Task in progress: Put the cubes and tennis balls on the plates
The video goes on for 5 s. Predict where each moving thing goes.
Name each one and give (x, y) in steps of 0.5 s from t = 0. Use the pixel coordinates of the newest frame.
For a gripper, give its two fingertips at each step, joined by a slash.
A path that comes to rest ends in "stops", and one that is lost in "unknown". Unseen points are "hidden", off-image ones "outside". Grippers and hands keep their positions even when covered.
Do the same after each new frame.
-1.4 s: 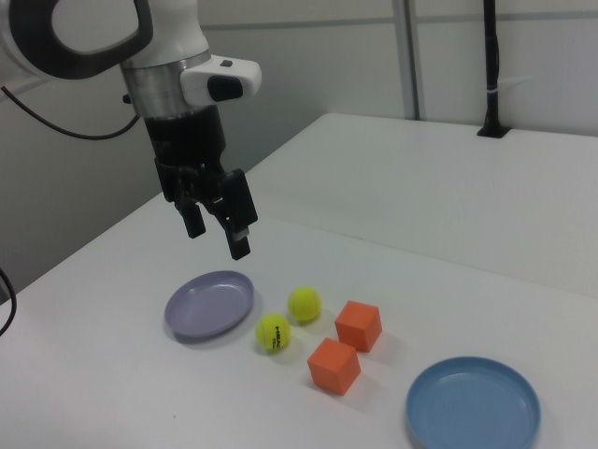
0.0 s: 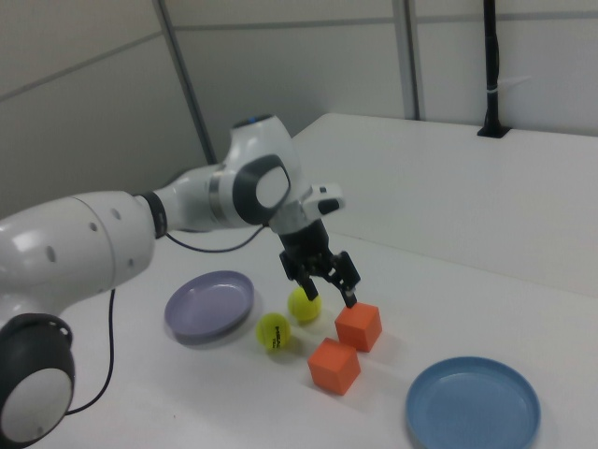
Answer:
orange cube: (359, 326) (380, 319) (400, 313) (422, 317) (445, 354) (468, 391) (473, 398) stops
orange cube: (334, 366) (334, 366) (334, 366) (334, 366) (334, 366) (334, 366) (334, 366) (350, 368) (380, 373) (397, 379) (406, 385)
gripper: (352, 306)/(317, 299) (374, 328)/(340, 325) (376, 318)/(352, 316) (459, 339)/(433, 332) (464, 362)/(428, 345) (337, 315)/(300, 304) (335, 358)/(299, 350) (354, 375)/(319, 370) (372, 370)/(348, 365) (421, 402)/(391, 392) (413, 362)/(374, 348)

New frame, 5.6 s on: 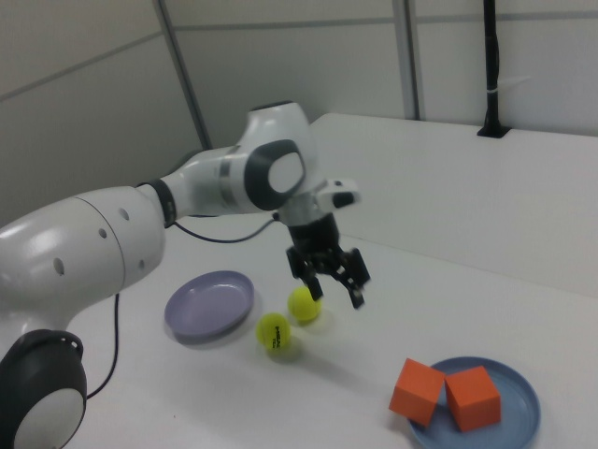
yellow tennis ball: (305, 303) (305, 303) (306, 304) (296, 294) (275, 279) (236, 290) (198, 301) (181, 306) stops
yellow tennis ball with black logo: (273, 331) (273, 331) (273, 331) (273, 331) (273, 331) (273, 331) (273, 331) (271, 324) (268, 311) (264, 298) (250, 299)
gripper: (359, 307)/(322, 300) (321, 282)/(285, 281) (322, 292)/(288, 296) (320, 299)/(295, 302) (285, 270)/(261, 274) (251, 274)/(223, 278) (249, 271)/(217, 275) (283, 310)/(251, 313) (286, 334)/(260, 337) (281, 303)/(257, 306) (244, 293)/(220, 297)

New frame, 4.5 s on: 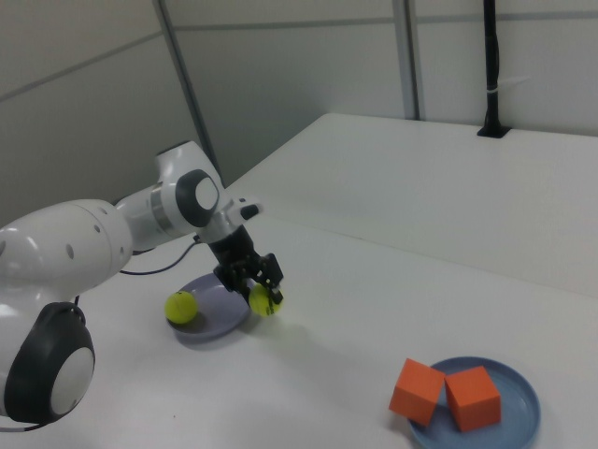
yellow tennis ball with black logo: (264, 298) (250, 299) (236, 300) stops
gripper: (281, 303)/(257, 306) (244, 293)/(220, 297) (239, 274)/(206, 278) (254, 248)/(220, 250) (278, 238)/(243, 226) (304, 253)/(267, 238) (318, 261)/(281, 242) (306, 263)/(269, 240) (293, 254)/(257, 231) (296, 260)/(260, 236) (301, 261)/(262, 237)

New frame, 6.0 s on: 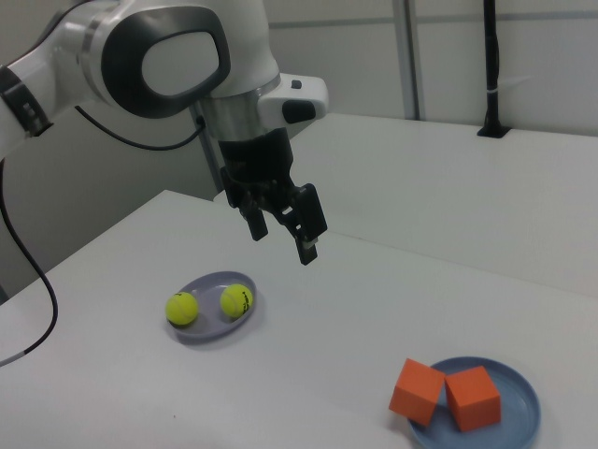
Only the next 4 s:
gripper: (308, 259)/(264, 238) (309, 261)/(267, 237) (320, 272)/(279, 246) (319, 272)/(278, 245) (318, 273)/(277, 246) (318, 270)/(277, 243) (316, 259)/(274, 233) (315, 258)/(273, 233) unknown

